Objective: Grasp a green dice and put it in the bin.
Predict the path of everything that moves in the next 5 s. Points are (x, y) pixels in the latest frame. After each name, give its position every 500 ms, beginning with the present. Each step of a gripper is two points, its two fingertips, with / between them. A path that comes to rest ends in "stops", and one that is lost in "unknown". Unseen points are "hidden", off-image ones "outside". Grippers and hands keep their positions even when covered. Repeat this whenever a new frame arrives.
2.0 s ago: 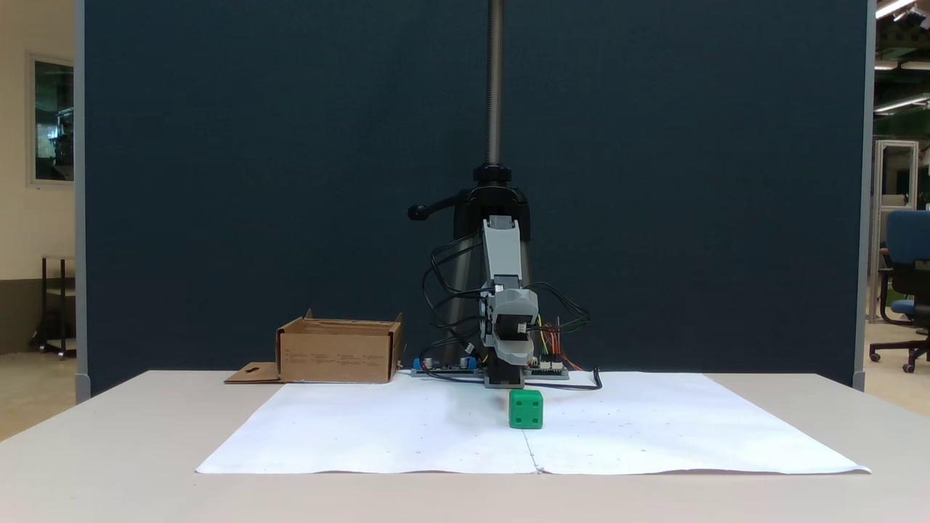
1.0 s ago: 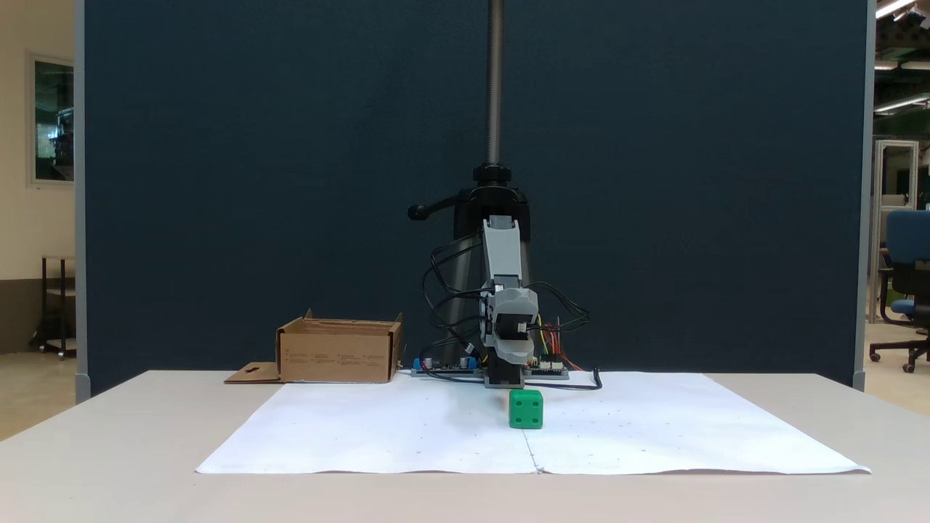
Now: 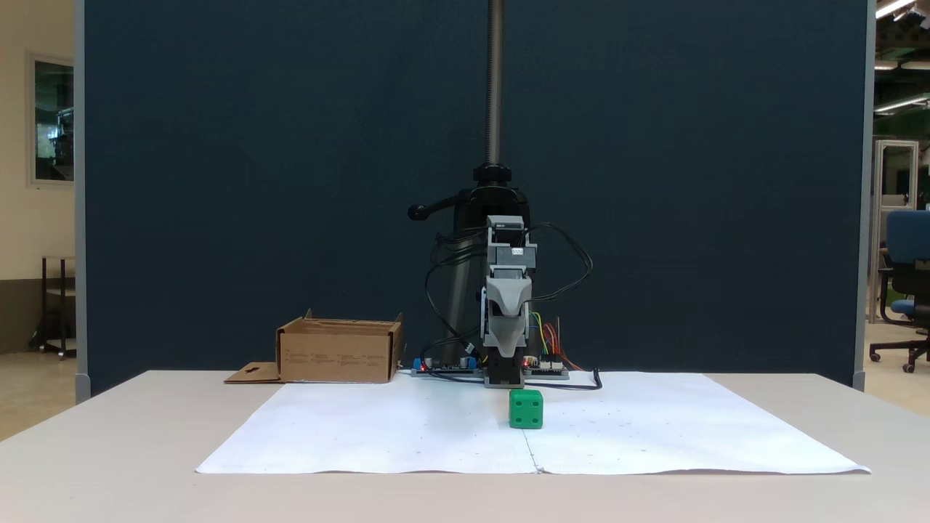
gripper: (519, 298)/(517, 332) (521, 339)/(518, 349) (527, 362)/(526, 367) (535, 388)/(532, 388) (536, 404)/(533, 400) (534, 414)/(534, 407) (536, 425)/(536, 415) (537, 436)/(537, 423) (538, 442)/(537, 430) stops

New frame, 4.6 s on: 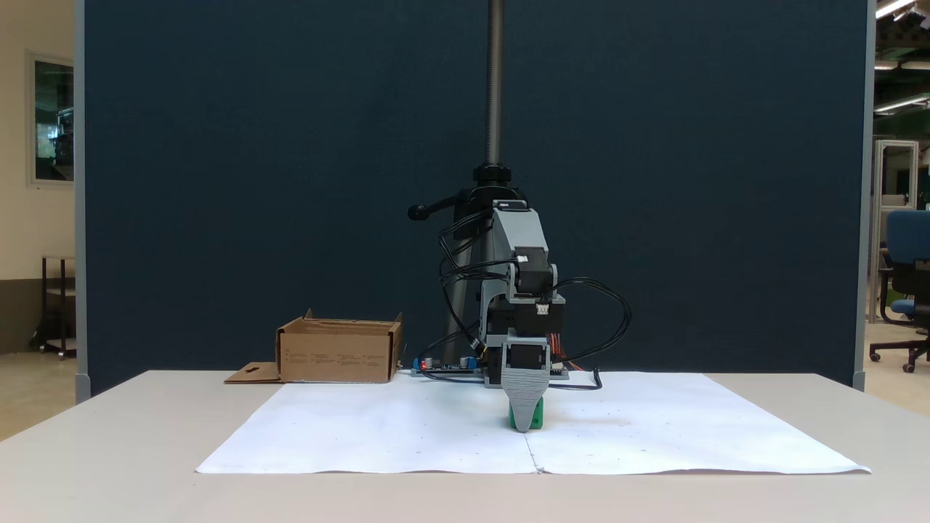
green dice: (526, 408) (526, 408) (497, 391) (360, 315) (315, 276) (326, 301) (336, 312) hidden hidden hidden hidden
gripper: (538, 442)/(538, 431) (536, 442)/(536, 432) (496, 420)/(503, 418) (321, 312)/(341, 325) (280, 263)/(295, 277) (296, 303)/(312, 312) (297, 303)/(327, 315) (277, 293)/(310, 309) (276, 161)/(290, 206) (449, 166)/(455, 218) (509, 261)/(509, 308)

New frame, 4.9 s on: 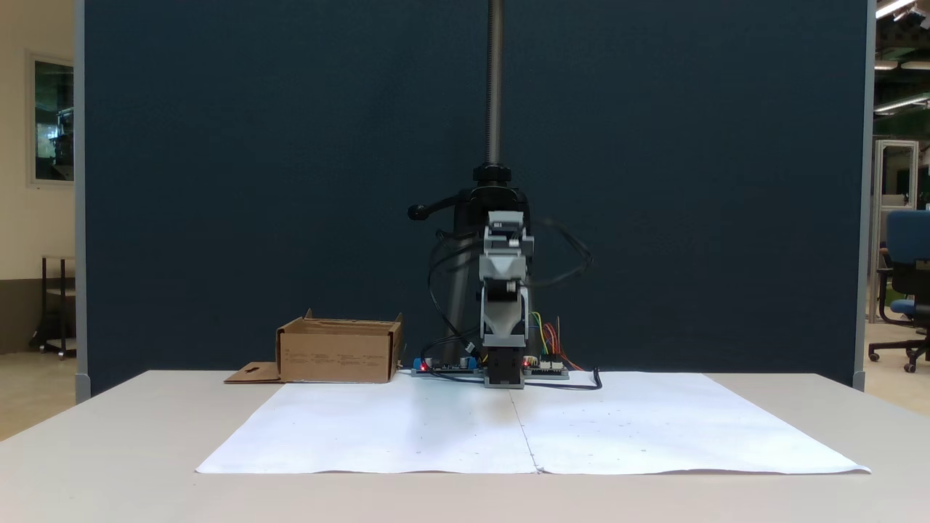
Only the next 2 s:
gripper: (509, 251)/(509, 298) (521, 310)/(520, 354) (521, 292)/(520, 339) (519, 247)/(520, 294) (521, 235)/(522, 281)

